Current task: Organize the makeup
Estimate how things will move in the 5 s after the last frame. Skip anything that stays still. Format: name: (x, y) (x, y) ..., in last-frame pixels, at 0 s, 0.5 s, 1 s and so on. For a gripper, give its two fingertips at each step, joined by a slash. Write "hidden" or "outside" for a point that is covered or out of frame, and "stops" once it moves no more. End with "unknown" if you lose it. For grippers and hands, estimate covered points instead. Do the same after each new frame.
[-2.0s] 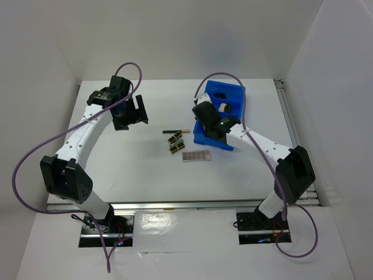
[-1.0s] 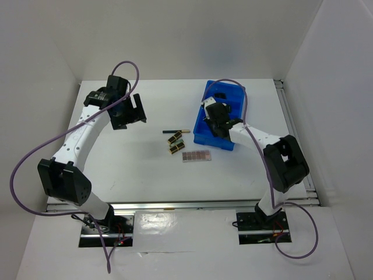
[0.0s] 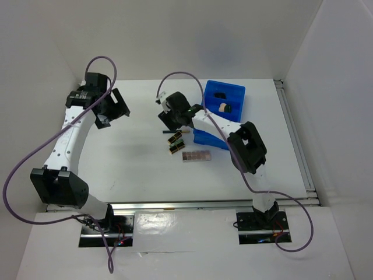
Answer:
thin black and gold makeup pencil: (176, 131) (176, 131) (171, 125) hidden (214, 129) hidden hidden hidden (216, 136) hidden hidden
robot's right gripper: (170, 128)/(178, 120) (168, 134)/(174, 127) (166, 123)/(166, 123) (168, 101)/(169, 101) (207, 116)/(208, 115) (213, 126)/(213, 125) (209, 126)/(211, 125) (206, 125)/(211, 121) (185, 122)/(198, 113) (161, 144)/(175, 133) (165, 147)/(178, 136)

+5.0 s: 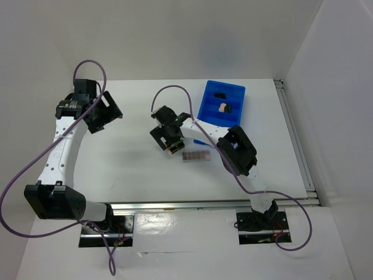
black and gold lipstick: (172, 141) (172, 141) (172, 141) hidden (221, 116) (219, 117) (218, 120) stops
robot's right gripper: (165, 147)/(178, 136) (166, 145)/(180, 135) (165, 145)/(176, 137) (155, 115)/(168, 107) (214, 110)/(228, 114) (213, 112)/(227, 118) (212, 114)/(227, 119) (198, 112)/(212, 113) (164, 144)/(178, 134) (169, 150)/(184, 141) (171, 152)/(184, 144)

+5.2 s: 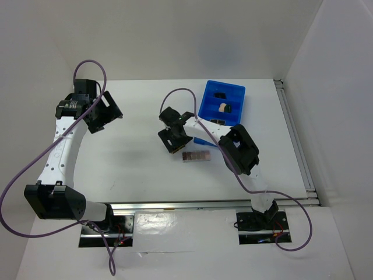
black and gold lipstick: (178, 148) (188, 135) (217, 113) (216, 117) (213, 123) hidden hidden hidden hidden (213, 123) (213, 123)
small green tube: hidden hidden (176, 143) (176, 143) (176, 143) (176, 143) (176, 143) (171, 141) (175, 129) (202, 108) (218, 116)
robot's left gripper: (103, 127)/(121, 116) (103, 127)/(121, 116) (120, 129)/(138, 123) (140, 130)/(158, 129) (135, 123)/(154, 121) (109, 117)/(130, 111) stops
robot's right gripper: (172, 152)/(184, 144) (168, 129)/(183, 123) (211, 111)/(226, 114) (209, 115)/(224, 119) (208, 113)/(217, 114) (166, 135)/(178, 135) (167, 144)/(180, 146) (170, 139)/(175, 140) (173, 124)/(176, 124) (211, 104)/(214, 105) (217, 113)/(223, 114)

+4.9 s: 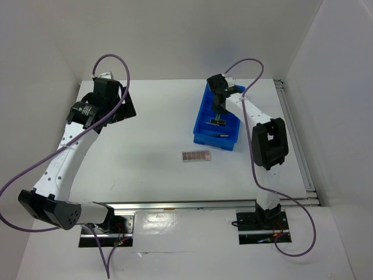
eyeshadow palette: (196, 156) (196, 156) (196, 156) (196, 156) (196, 156) (196, 159) (195, 163) (193, 162) (189, 148) (203, 110) (220, 98)
robot's left gripper: (110, 117)/(131, 111) (112, 118)/(133, 112) (134, 132)/(153, 130) (137, 140)/(156, 138) (135, 140)/(154, 138) (133, 139)/(153, 138) (133, 139)/(152, 137) (133, 139)/(153, 137) (129, 136)/(149, 134) (124, 133)/(145, 129) (126, 135)/(146, 131)
robot's right gripper: (218, 112)/(222, 112) (213, 113)/(223, 115) (193, 146)/(204, 145) (184, 156)/(198, 148) (184, 154)/(197, 145) (184, 161)/(196, 152) (185, 172)/(197, 161) (188, 168)/(196, 162) (179, 150)/(188, 142) (204, 102)/(214, 97) (219, 87)/(228, 81)

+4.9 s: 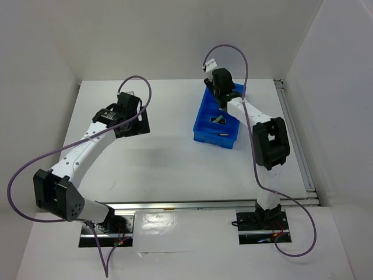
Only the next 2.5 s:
eyeshadow palette: (219, 100) (226, 90) (228, 92) (228, 96) stops
robot's right gripper: (218, 88)/(228, 82) (224, 87)/(231, 81) (229, 89)/(236, 83) (224, 85)/(238, 77) (221, 75)/(239, 72) (244, 106)/(261, 114)

